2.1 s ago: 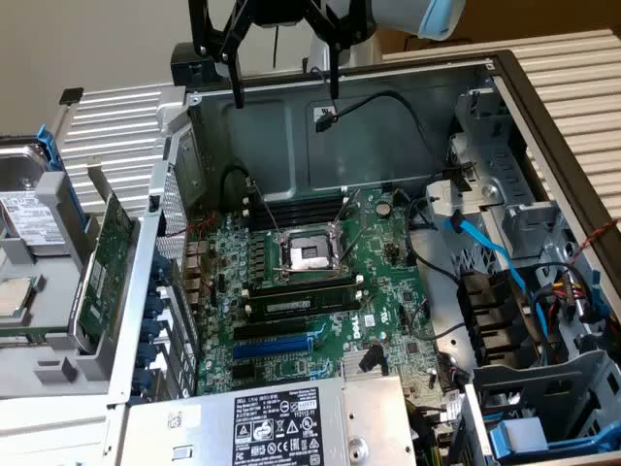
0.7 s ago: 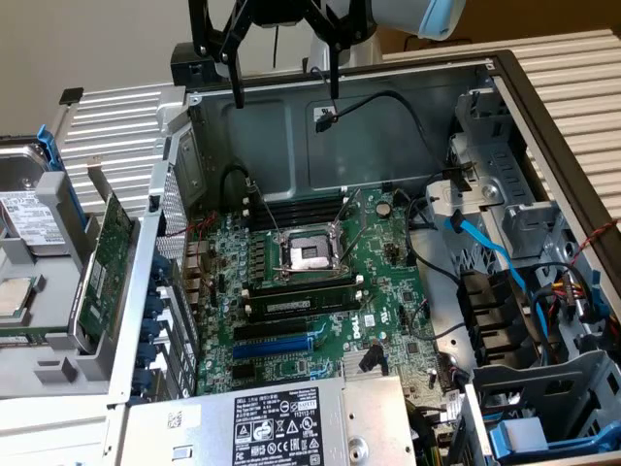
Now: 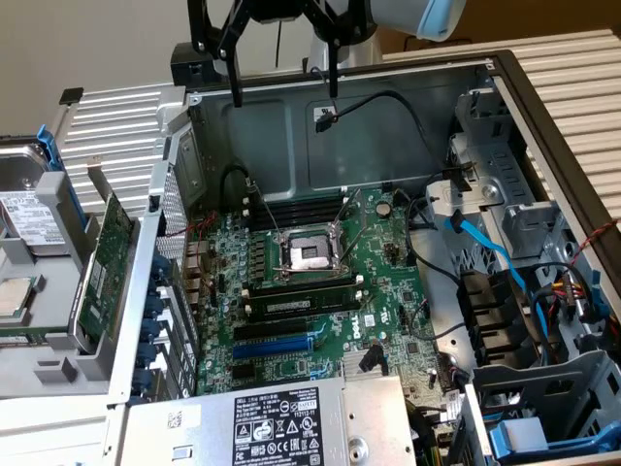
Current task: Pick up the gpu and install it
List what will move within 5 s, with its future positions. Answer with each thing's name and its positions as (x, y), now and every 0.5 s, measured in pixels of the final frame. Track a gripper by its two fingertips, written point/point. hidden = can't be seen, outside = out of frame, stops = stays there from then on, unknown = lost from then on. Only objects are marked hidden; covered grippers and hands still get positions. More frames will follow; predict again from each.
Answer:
black two-finger gripper: (238, 105)/(333, 96) (221, 107)/(316, 97) (201, 108)/(296, 98) (176, 108)/(272, 98) (151, 108)/(248, 98) (127, 110)/(224, 100) (103, 113)/(200, 103) (79, 116)/(176, 106) (54, 120)/(151, 109) (29, 124)/(125, 113) (15, 129)/(101, 117)

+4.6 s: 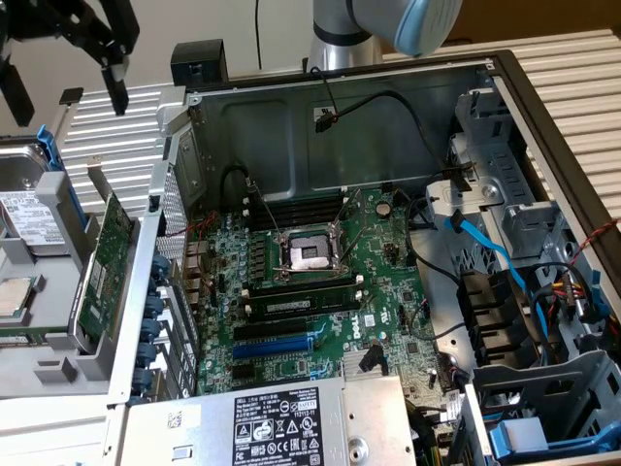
black two-finger gripper: (24, 124)/(120, 114) (12, 130)/(97, 118) (0, 136)/(73, 123) (0, 145)/(63, 131) (0, 154)/(59, 139) (0, 163)/(59, 149) (0, 174)/(61, 158) stops

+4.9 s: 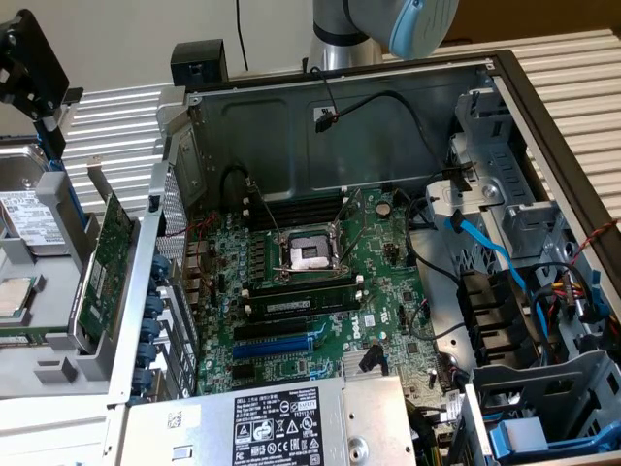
black two-finger gripper: (0, 174)/(57, 159) (0, 177)/(54, 163) (0, 181)/(48, 169) (0, 186)/(39, 175) (0, 190)/(36, 179) (0, 193)/(36, 183) (0, 198)/(39, 187) (0, 203)/(42, 192) (0, 209)/(45, 197) (0, 213)/(49, 201) (2, 217)/(54, 206)

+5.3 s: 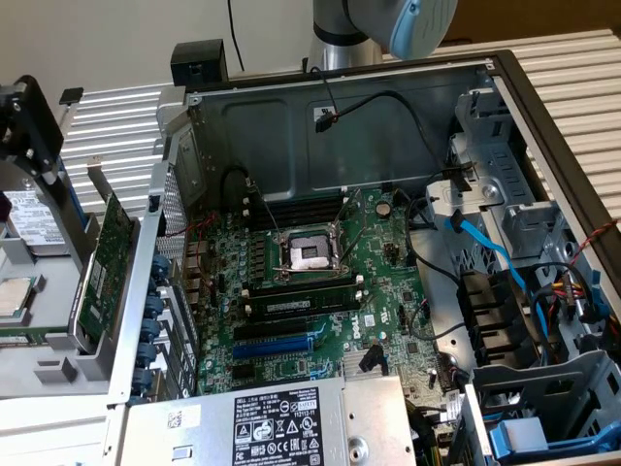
black two-finger gripper: (4, 220)/(57, 209) (8, 232)/(61, 220) (12, 242)/(67, 229) (20, 248)/(74, 235) (28, 255)/(82, 242) (35, 262)/(88, 249) (41, 269)/(93, 256) (45, 275)/(98, 262) (49, 281)/(102, 268) (53, 285)/(105, 272) (57, 289)/(108, 275)

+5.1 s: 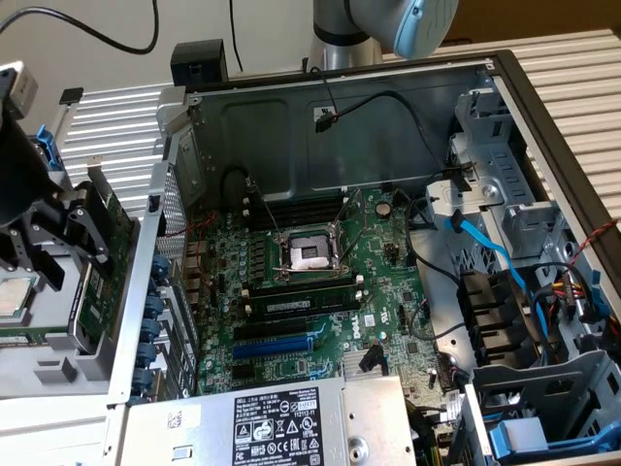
black two-finger gripper: (57, 289)/(109, 276) (61, 294)/(112, 279) (63, 295)/(114, 282) (63, 295)/(114, 282) (64, 295)/(114, 282) (66, 295)/(112, 282) (69, 295)/(110, 284) (74, 295)/(109, 284) stops

